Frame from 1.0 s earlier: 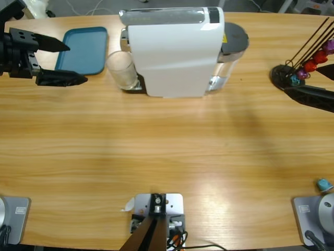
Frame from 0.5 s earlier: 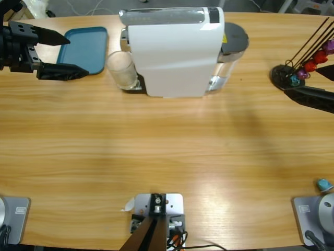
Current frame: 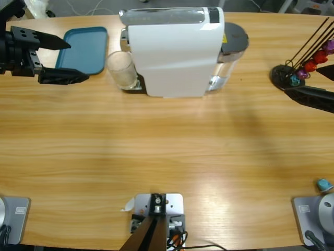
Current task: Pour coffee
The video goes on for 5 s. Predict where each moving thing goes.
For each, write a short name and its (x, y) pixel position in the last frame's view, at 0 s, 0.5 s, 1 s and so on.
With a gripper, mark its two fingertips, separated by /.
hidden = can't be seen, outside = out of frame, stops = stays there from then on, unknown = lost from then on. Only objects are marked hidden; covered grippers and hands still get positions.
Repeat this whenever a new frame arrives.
clear glass cup: (122, 70) (122, 70) (122, 70) (122, 70) (122, 70) (122, 70) (123, 70) (124, 70) (111, 63) (70, 44) (73, 45)
left gripper: (90, 77)/(72, 47) (89, 79)/(71, 49) (90, 81)/(73, 51) (105, 79)/(89, 52) (115, 78)/(100, 52) (124, 76)/(109, 52) (132, 76)/(117, 54) (133, 77)/(121, 58) (120, 67)/(107, 51) (81, 42)/(66, 30) (83, 43)/(69, 32)
right gripper: (284, 91)/(315, 70) (283, 92)/(314, 70) (282, 92)/(314, 71) (278, 93)/(311, 73) (274, 94)/(306, 74) (270, 96)/(302, 75) (266, 97)/(298, 76) (264, 98)/(295, 77) stops

